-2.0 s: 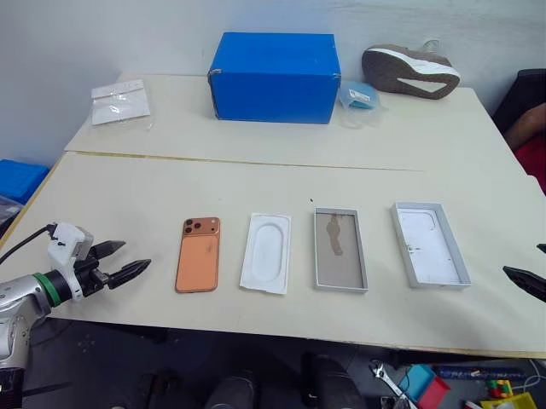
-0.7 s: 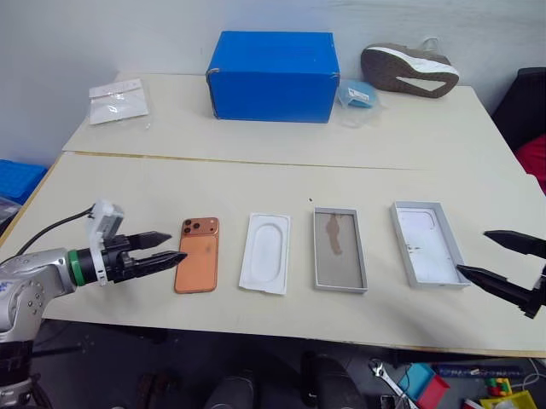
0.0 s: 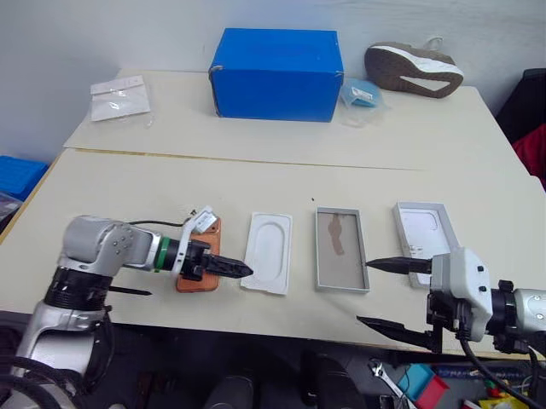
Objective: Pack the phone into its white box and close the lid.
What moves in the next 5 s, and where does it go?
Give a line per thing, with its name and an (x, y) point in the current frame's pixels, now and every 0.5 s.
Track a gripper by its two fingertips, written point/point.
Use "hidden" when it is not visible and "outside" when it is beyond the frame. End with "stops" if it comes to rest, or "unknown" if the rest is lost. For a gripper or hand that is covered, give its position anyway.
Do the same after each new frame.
white moulded insert tray: (266, 253) (270, 252) (283, 254) (282, 254) (285, 253) (290, 251) (278, 242) (281, 238) (284, 235) (323, 248) (333, 248)
white box base with grey interior: (340, 250) (340, 250) (340, 250) (340, 250) (340, 250) (340, 250) (337, 251) (333, 253) (328, 254) (333, 256) (333, 256)
left gripper: (253, 272)/(248, 271) (259, 271)/(254, 272) (260, 267)/(255, 269) (264, 275)/(258, 275) (274, 278)/(268, 278) (275, 271)/(271, 272) (262, 262)/(259, 263) (263, 261)/(259, 262) (263, 260)/(260, 262) (303, 269)/(299, 271) (318, 268)/(315, 268)
right gripper: (357, 317)/(365, 263) (354, 320)/(364, 267) (354, 318)/(364, 266) (351, 316)/(362, 265) (348, 314)/(360, 264) (347, 312)/(359, 263) (338, 312)/(347, 269) (327, 308)/(332, 277) (316, 304)/(318, 286) (353, 314)/(364, 266) (377, 312)/(398, 266)

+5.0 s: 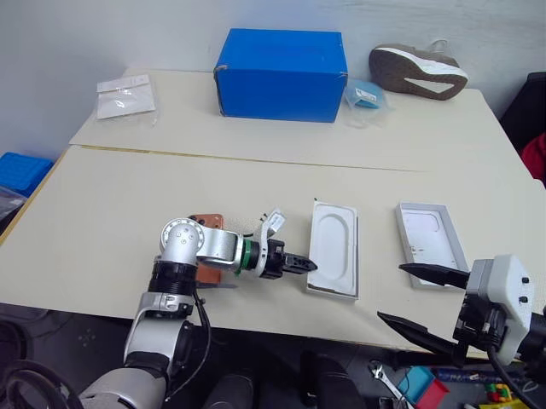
white moulded insert tray: (333, 248) (333, 253) (329, 254) (325, 253) (323, 252) (325, 253) (328, 254) (323, 254) (325, 254) (328, 253) (330, 254)
orange phone: (198, 254) (198, 254) (198, 254) (198, 254) (198, 254) (198, 254) (224, 252) (223, 253) (225, 251) (257, 232) (308, 242)
left gripper: (318, 268)/(315, 268) (323, 268)/(316, 270) (328, 261)/(312, 266) (291, 255)/(274, 261) (196, 247)/(187, 252) (181, 256)/(174, 259) (222, 256)/(212, 258) (227, 261)/(218, 262) (233, 269)/(229, 270) (262, 256)/(258, 258) (316, 265)/(312, 267)
right gripper: (377, 312)/(398, 266) (369, 309)/(391, 265) (366, 306)/(387, 263) (351, 296)/(367, 257) (319, 275)/(322, 247) (255, 268)/(256, 266) (242, 268)/(243, 266) (240, 269)/(241, 267) (242, 268)/(243, 266) (321, 250)/(326, 228) (353, 283)/(369, 246)

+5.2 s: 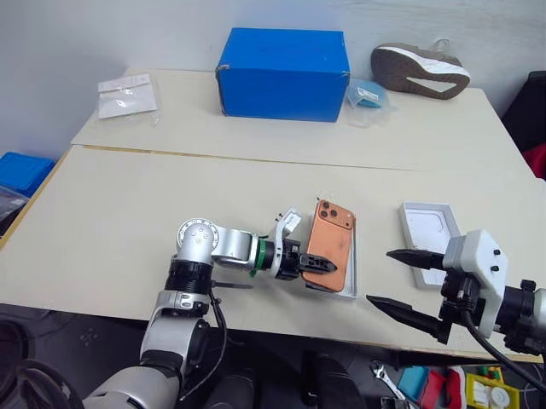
white box lid with phone picture: (437, 245) (437, 245) (437, 245) (437, 245) (437, 245) (437, 245) (437, 245) (437, 245) (437, 245) (434, 245) (411, 241)
left gripper: (337, 268)/(333, 270) (346, 268)/(334, 271) (355, 264)/(335, 269) (357, 262)/(334, 270) (357, 266)/(332, 272) (348, 265)/(322, 268) (327, 256)/(305, 255) (302, 248)/(298, 233) (289, 243)/(290, 220) (273, 253)/(276, 211) (264, 256)/(265, 215)
right gripper: (366, 296)/(386, 253) (370, 290)/(392, 249) (369, 287)/(392, 247) (365, 288)/(389, 248) (363, 290)/(387, 249) (362, 287)/(387, 248) (360, 283)/(383, 247) (365, 267)/(378, 247) (397, 248)/(403, 243) (390, 243)/(394, 238) (382, 240)/(386, 235)

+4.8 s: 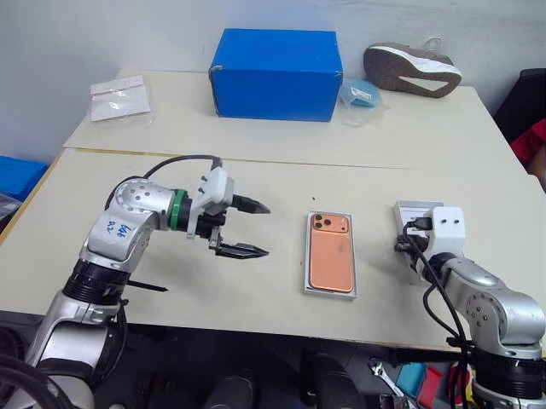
orange phone: (334, 253) (328, 252) (321, 251) (321, 251) (322, 251) (327, 251) hidden hidden hidden hidden hidden
white box lid with phone picture: (431, 244) (363, 234) (282, 222) (282, 232) (285, 236) (293, 236) (308, 241) (324, 246) (340, 252) stops
left gripper: (269, 253)/(270, 212) (260, 257)/(260, 218) (253, 259)/(251, 222) (254, 260)/(253, 222) (264, 257)/(262, 228) (282, 246)/(282, 239) (290, 246)/(289, 242) (295, 248)/(295, 245) (301, 251)/(300, 247) (318, 245)/(317, 241) (328, 244)/(328, 240)
right gripper: (395, 246)/(400, 239) (342, 227)/(343, 222) (276, 207)/(272, 199) (275, 221)/(272, 214) (281, 229)/(278, 222) (298, 234)/(294, 227) (313, 257)/(311, 252) (329, 282)/(329, 278) (346, 308)/(346, 304) (345, 277)/(346, 273) (346, 240)/(347, 237)

